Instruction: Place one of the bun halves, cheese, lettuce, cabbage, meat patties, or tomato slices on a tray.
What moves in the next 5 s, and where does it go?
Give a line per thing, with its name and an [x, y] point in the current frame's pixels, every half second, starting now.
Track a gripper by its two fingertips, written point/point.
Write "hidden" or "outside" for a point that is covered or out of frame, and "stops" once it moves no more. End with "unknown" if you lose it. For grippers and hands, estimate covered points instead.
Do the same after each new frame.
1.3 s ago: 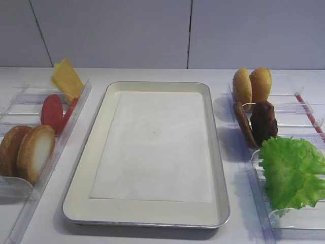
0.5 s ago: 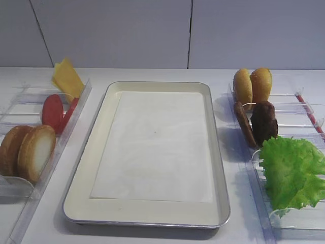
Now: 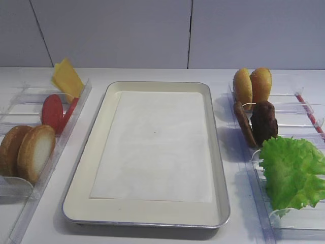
robot's left gripper: outside outside/[21, 121] [13, 126]/[35, 125] [27, 135]/[48, 136] [15, 134]/[37, 137] [17, 118]/[39, 121] [14, 120]/[36, 123] [21, 128]/[42, 130] [13, 128]/[35, 131] [19, 134]/[41, 138] [16, 136]/[36, 139]

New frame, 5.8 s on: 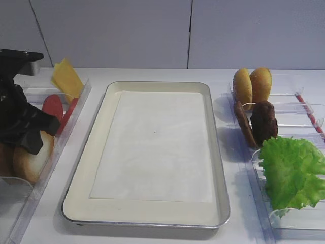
bun half with pale cut face: [34, 155] [33, 155] [33, 155] [30, 150] [30, 149] [49, 136] [105, 127] [154, 135] [157, 141] [160, 147] [160, 153]
robot's left gripper: [22, 145]/[35, 147] [24, 146]/[33, 147] [23, 146]/[32, 148] [20, 140]/[29, 141] [21, 139]/[30, 141] [29, 128]/[38, 129] [91, 117]/[98, 116] [152, 132]/[159, 130] [146, 139]/[152, 138] [148, 150]/[154, 148] [149, 149]/[154, 146]

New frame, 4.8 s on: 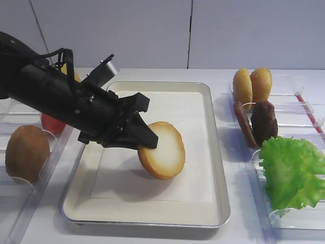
bun half with pale cut face: [161, 150] [157, 156] [157, 158] [157, 160] [155, 165] [151, 169] stops
robot's left gripper: [151, 145]/[156, 143] [146, 151]/[152, 149] [147, 153]/[152, 151] [145, 157]/[151, 155] [139, 164]/[149, 161] [124, 151]/[141, 151] [100, 138]/[119, 141] [76, 110]/[97, 114] outside/[18, 86] outside outside

